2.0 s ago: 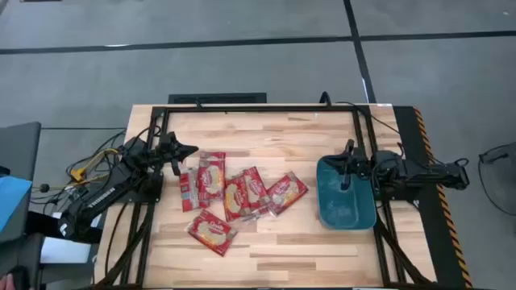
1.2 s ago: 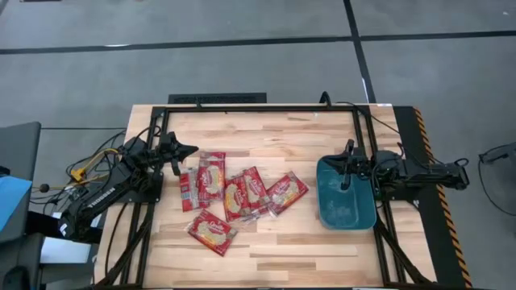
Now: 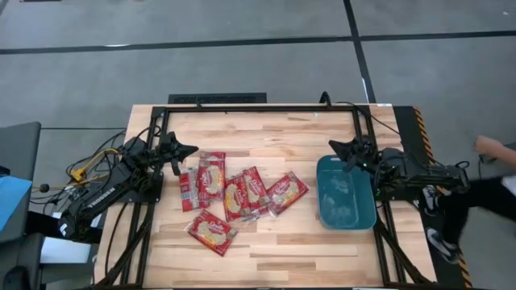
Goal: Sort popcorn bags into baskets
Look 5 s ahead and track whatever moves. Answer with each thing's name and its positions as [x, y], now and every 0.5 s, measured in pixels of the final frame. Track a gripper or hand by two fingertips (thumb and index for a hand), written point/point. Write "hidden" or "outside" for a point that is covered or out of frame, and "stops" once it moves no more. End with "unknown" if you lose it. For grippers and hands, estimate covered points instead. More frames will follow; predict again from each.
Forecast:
red popcorn bag: [255, 188] [255, 188] [255, 188] [255, 188] [255, 188] [253, 189] [252, 191] [252, 181] [312, 165] [345, 184] [343, 197]
hand on the left: [477, 151]/[473, 146] [492, 141]/[487, 137] outside outside outside outside outside outside outside outside outside
robot's left gripper: [198, 147]/[198, 147] [194, 137]/[194, 137] [185, 128]/[185, 128] [187, 129]/[187, 129] [193, 133]/[193, 136] stops
robot's right gripper: [329, 142]/[329, 141] [344, 130]/[344, 129] [320, 119]/[324, 111] [263, 151]/[272, 140] [257, 187]/[266, 178] [254, 192]/[262, 184] [255, 192]/[257, 191] [258, 182]/[258, 182] [317, 169]/[318, 168] [349, 187]/[351, 187] [346, 198]/[347, 197]

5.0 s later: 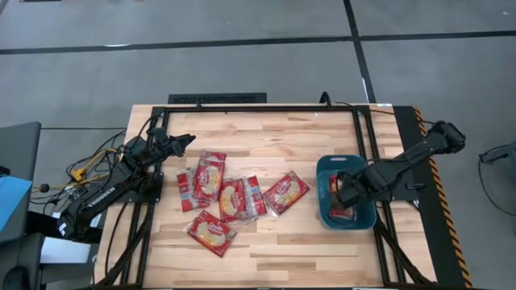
red popcorn bag: [286, 193] [286, 193] [286, 193] [286, 193] [286, 193] [286, 193] [288, 196] [284, 193] [279, 180] [295, 170] [322, 171]
robot's right gripper: [346, 198]/[347, 197] [340, 194]/[343, 193] [330, 193]/[342, 189] [279, 173]/[284, 163] [277, 190]/[273, 175] [284, 192]/[279, 180] [286, 189]/[284, 184] [283, 186]/[283, 186] [279, 173]/[279, 173] [306, 162]/[306, 162] [335, 170]/[335, 170]

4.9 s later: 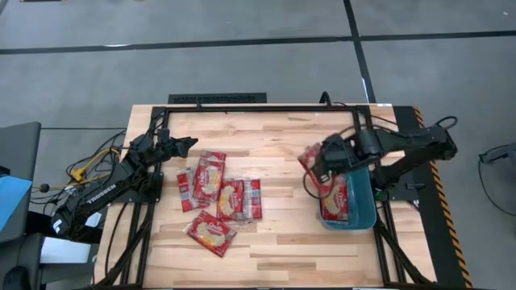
red popcorn bag: [318, 168] [335, 183] [339, 191] [341, 197] [343, 203] [343, 204] [341, 205] [338, 205] [333, 203] [337, 204] [351, 204]
robot's right gripper: [331, 166]/[331, 166] [347, 181]/[347, 181] [353, 190]/[353, 190] [346, 194]/[347, 194] [340, 195]/[345, 194] [349, 206]/[353, 204] [346, 209]/[349, 208] [337, 205]/[340, 203] [316, 190]/[318, 189] [306, 188]/[307, 187] [316, 195]/[317, 194]

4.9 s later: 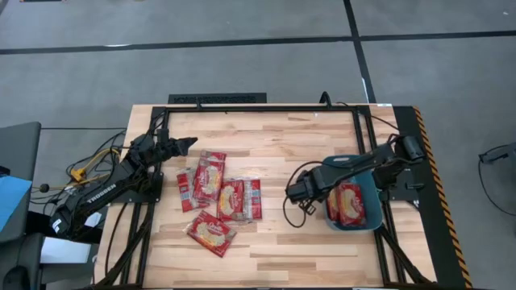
red popcorn bag: [249, 199] [249, 199] [249, 199] [247, 199] [251, 198] [279, 186] [325, 178] [352, 193] [354, 203] stops
robot's left gripper: [191, 138]/[197, 138] [193, 140]/[198, 140] [195, 143]/[200, 143] [197, 146]/[202, 147] [196, 146]/[202, 147] [196, 146]/[202, 147] [196, 146]/[202, 147] [195, 144]/[201, 145] stops
robot's right gripper: [321, 194]/[321, 193] [277, 185]/[280, 181] [255, 200]/[265, 193] [246, 204]/[255, 200] [253, 200]/[254, 200] [281, 185]/[281, 185] [328, 175]/[328, 175] [359, 191]/[359, 191] [361, 199]/[362, 199] stops

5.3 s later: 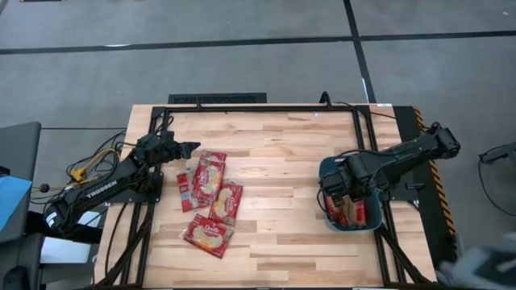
red popcorn bag: [208, 180] [208, 180] [208, 180] [208, 180] [208, 180] [208, 180] [208, 180] [208, 180] [208, 180] [210, 180] [219, 184]
blue office chair: [492, 282] [484, 247] [479, 214] [478, 202] [472, 174] [458, 133] [431, 97] [381, 65] [321, 43] [261, 31] [196, 23]
hand on the left: outside [467, 221]/[457, 228] [449, 194]/[441, 200] [447, 188]/[439, 195] [445, 167]/[435, 174] [442, 138]/[433, 143] [426, 104]/[414, 112] [376, 65]/[363, 75] [317, 33]/[308, 44] [253, 12]/[246, 23] outside
hand on the right: outside outside outside outside outside [498, 52]/[505, 66] [469, 32]/[474, 45] outside outside outside outside
robot's left gripper: [193, 142]/[200, 143] [193, 142]/[200, 143] [193, 142]/[200, 143] [193, 143]/[200, 143] [193, 143]/[200, 143] [193, 143]/[200, 143] [193, 143]/[200, 143] [198, 147]/[203, 149] [200, 152]/[204, 154] [198, 167]/[205, 169] [216, 169]/[224, 173]
robot's right gripper: [361, 199]/[361, 199] [361, 198]/[361, 198] [363, 197]/[363, 197] [360, 190]/[361, 190] [357, 193]/[359, 192] [338, 204]/[348, 198] [340, 194]/[349, 189] [266, 177]/[272, 173] [224, 181]/[229, 177] [225, 184]/[230, 179] [241, 183]/[247, 177]

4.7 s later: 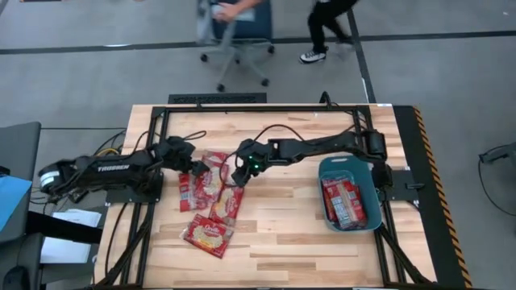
red popcorn bag: [227, 205] [233, 211] [240, 217] [243, 220] [242, 220] [242, 220] [245, 217] [250, 214] stops
red popcorn bag: [211, 181] [224, 186] [237, 191] [243, 193] [244, 192] [245, 190] [245, 189] [244, 187] [250, 186] [271, 184] [306, 181]
red popcorn bag: [211, 172] [224, 179] [237, 186] [244, 188] [247, 187] [250, 186] [251, 183] stops
blue office chair: [236, 26] [170, 22] [103, 18] hidden hidden hidden hidden hidden hidden hidden hidden
robot's left gripper: [202, 166]/[210, 169] [230, 170]/[236, 175] [238, 161]/[242, 169] [220, 179]/[224, 185] [220, 182]/[226, 188] [225, 184]/[230, 191] [226, 186]/[231, 193] [227, 187]/[231, 194] [230, 190]/[232, 196] [232, 185]/[233, 191] [232, 183]/[234, 189]
robot's right gripper: [232, 180]/[238, 174] [243, 184]/[249, 179] [262, 194]/[267, 187] [264, 209]/[265, 199] [257, 205]/[255, 195] [256, 207]/[253, 196] [254, 199]/[252, 190] [250, 193]/[249, 192] [258, 192]/[258, 192] [279, 190]/[279, 190] [315, 188]/[315, 188]

